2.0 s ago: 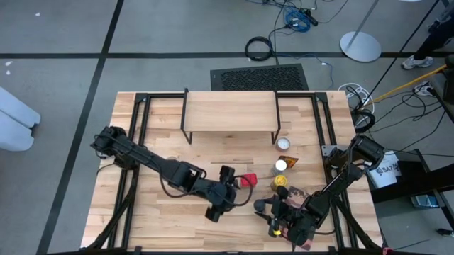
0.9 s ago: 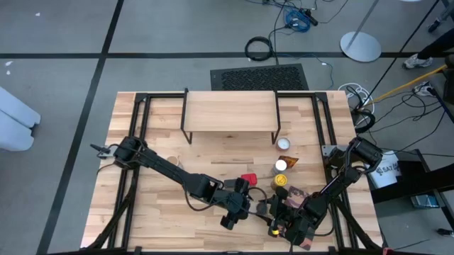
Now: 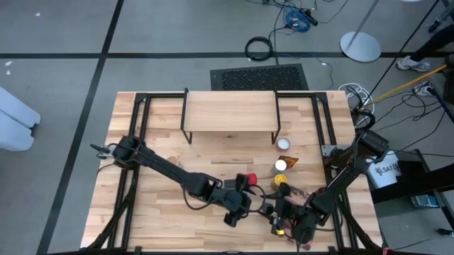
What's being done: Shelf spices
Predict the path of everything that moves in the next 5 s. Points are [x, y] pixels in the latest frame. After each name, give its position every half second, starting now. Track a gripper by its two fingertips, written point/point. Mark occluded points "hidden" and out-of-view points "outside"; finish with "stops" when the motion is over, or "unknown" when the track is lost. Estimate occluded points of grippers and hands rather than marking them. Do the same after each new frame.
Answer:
black-capped spice jar: [267, 210] [267, 210] [267, 210] [267, 209] [266, 208] [266, 207] [264, 204] [263, 202] [265, 194] [266, 187] [265, 183]
robot's right gripper: [256, 210]/[260, 197] [272, 206]/[273, 192] [282, 215]/[282, 201] [270, 215]/[272, 200] [267, 214]/[269, 200] [266, 212]/[267, 202] [266, 211]/[267, 201] [263, 205]/[265, 196] [265, 197]/[268, 188] [264, 189]/[267, 180] [263, 187]/[267, 178]

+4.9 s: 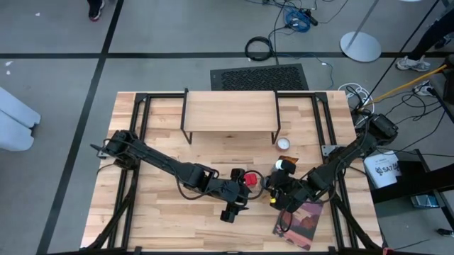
robot's left gripper: [251, 193]/[248, 209] [251, 193]/[248, 209] [251, 193]/[248, 209] [251, 193]/[247, 209] [251, 193]/[248, 209] [249, 186]/[246, 202] [236, 167]/[237, 184] [227, 161]/[229, 177] [227, 160]/[231, 175] [225, 149]/[228, 164] [226, 141]/[229, 155]
robot's right gripper: [264, 187]/[267, 178] [263, 187]/[267, 177] [263, 186]/[266, 176] [263, 187]/[267, 175] [262, 185]/[267, 172] [264, 181]/[268, 168] [277, 169]/[281, 157] [284, 169]/[286, 157] [283, 168]/[280, 155] [284, 167]/[280, 155] [287, 170]/[280, 158]

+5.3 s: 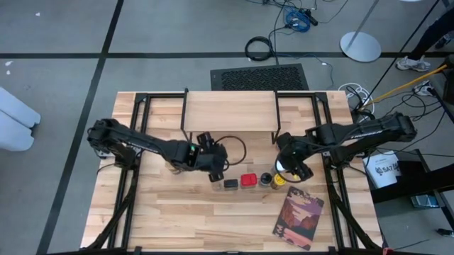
robot's right gripper: [286, 171]/[279, 159] [285, 171]/[276, 160] [283, 170]/[276, 161] [283, 169]/[277, 161] [280, 167]/[275, 159] [288, 170]/[283, 161] [292, 177]/[287, 168] [293, 183]/[290, 173] stops

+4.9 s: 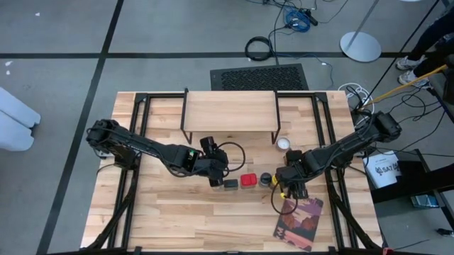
robot's left gripper: [223, 151]/[227, 165] [224, 151]/[226, 165] [209, 150]/[213, 165] [177, 161]/[182, 175] [167, 152]/[172, 170] [170, 153]/[176, 172] [182, 162]/[187, 182] [206, 178]/[209, 198] [202, 166]/[204, 187] [162, 148]/[167, 164] [166, 152]/[172, 170]
robot's right gripper: [291, 185]/[290, 174] [293, 184]/[292, 172] [296, 186]/[296, 174] [289, 175]/[291, 162] [285, 178]/[286, 165] [283, 181]/[284, 168] [278, 186]/[277, 172] stops

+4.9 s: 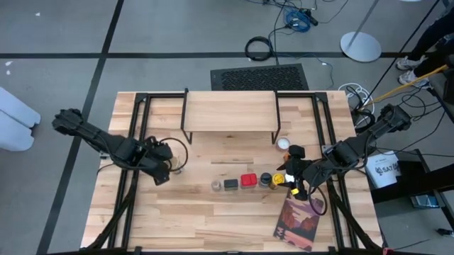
jar with tan lid: [174, 165] [174, 165] [174, 165] [174, 165] [174, 165] [174, 165] [175, 168] [177, 169] [187, 168] [208, 163] [222, 160]
robot's left gripper: [165, 153]/[170, 169] [170, 153]/[176, 171] [169, 155]/[173, 172] [172, 155]/[176, 171] [173, 155]/[176, 168] [173, 157]/[176, 170] [172, 160]/[175, 174] [175, 162]/[178, 175] [185, 160]/[186, 174] [205, 152]/[205, 168] [222, 150]/[221, 167]
robot's right gripper: [278, 184]/[277, 170] [278, 184]/[277, 170] [277, 184]/[277, 170] [277, 184]/[276, 170] [277, 184]/[276, 170] [277, 184]/[276, 170] [277, 184]/[276, 170] [277, 184]/[276, 170] [272, 181]/[272, 167] [246, 177]/[247, 158] [229, 173]/[230, 153]

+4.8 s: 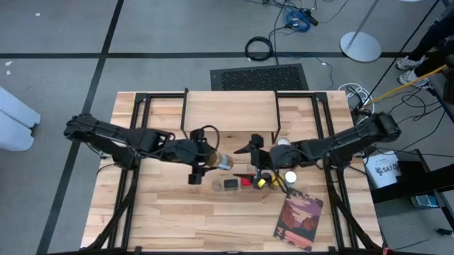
jar with tan lid: [220, 161] [226, 159] [227, 159] [228, 159] [228, 159] [228, 159] [228, 159] [232, 159] [245, 153] [257, 152] [267, 156]
robot's left gripper: [217, 151]/[216, 167] [224, 150]/[223, 167] [226, 151]/[225, 168] [228, 152]/[226, 169] [228, 151]/[226, 168] [228, 151]/[226, 168] [228, 149]/[227, 169] [221, 139]/[220, 160] [219, 140]/[219, 161] [222, 136]/[223, 158] [233, 147]/[233, 168]
robot's right gripper: [233, 174]/[234, 153] [224, 171]/[224, 151] [223, 170]/[223, 150] [223, 167]/[223, 152] [223, 167]/[223, 152] [223, 168]/[223, 154] [224, 169]/[224, 154] [227, 167]/[227, 152] [238, 168]/[237, 152] [256, 167]/[252, 151] [258, 169]/[254, 154]

